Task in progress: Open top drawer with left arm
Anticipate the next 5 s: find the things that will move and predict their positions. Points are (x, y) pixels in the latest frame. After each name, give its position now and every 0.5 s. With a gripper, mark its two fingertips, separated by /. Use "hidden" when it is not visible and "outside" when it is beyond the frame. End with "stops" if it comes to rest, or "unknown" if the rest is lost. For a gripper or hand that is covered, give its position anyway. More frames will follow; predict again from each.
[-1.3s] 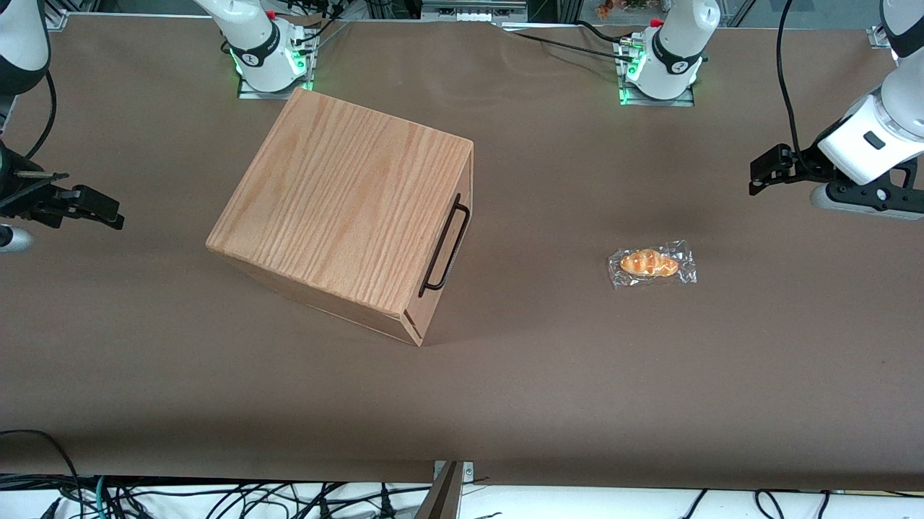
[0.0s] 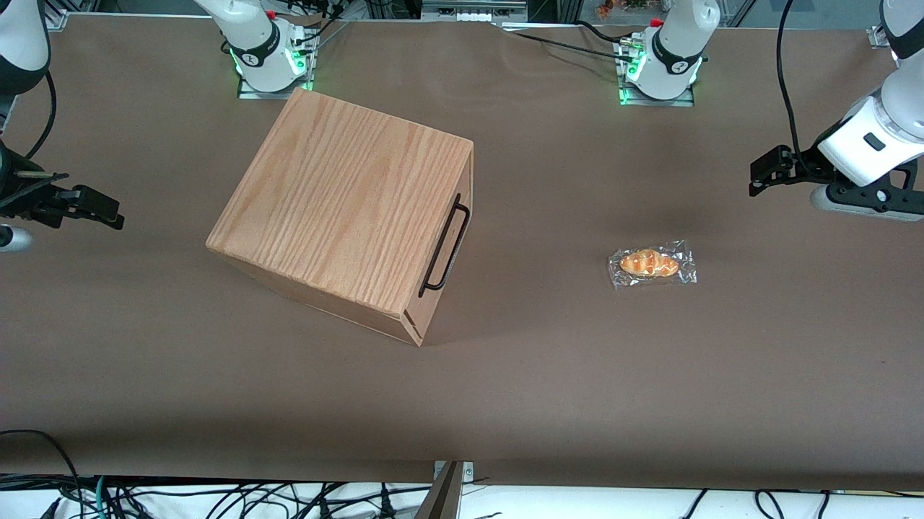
wooden drawer with black handle: (370, 223) (370, 223) (370, 223) (370, 223) (370, 223) (370, 223) (370, 223) (372, 224) (382, 228) (392, 231) (411, 238)
gripper: (753, 190)/(811, 198) (754, 191)/(811, 198) (728, 186)/(782, 196) (612, 204)/(659, 225) (515, 236)/(559, 260) (457, 244)/(497, 269) (451, 249)/(491, 273) (450, 250)/(489, 275) (449, 251)/(488, 275) (458, 258)/(497, 282) (500, 273)/(541, 294)

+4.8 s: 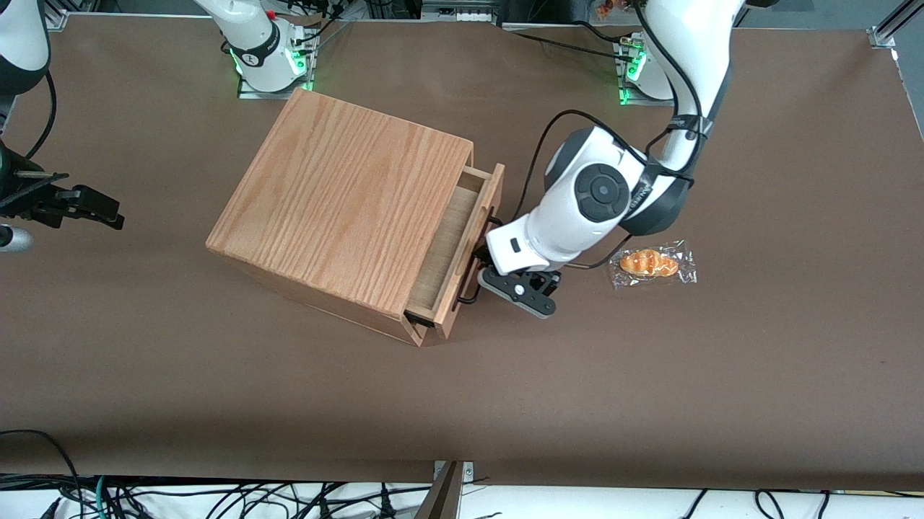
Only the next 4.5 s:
wooden drawer with black handle: (399, 234) (430, 245) (439, 248) (445, 249) (451, 251) stops
gripper: (483, 267)/(523, 289) (515, 279)/(555, 300) (523, 282)/(563, 303) (528, 283)/(568, 304) (541, 284)/(582, 303) (538, 265)/(578, 284) (634, 242)/(685, 264) (726, 207)/(790, 222) (747, 193)/(804, 200) (739, 189)/(796, 197)

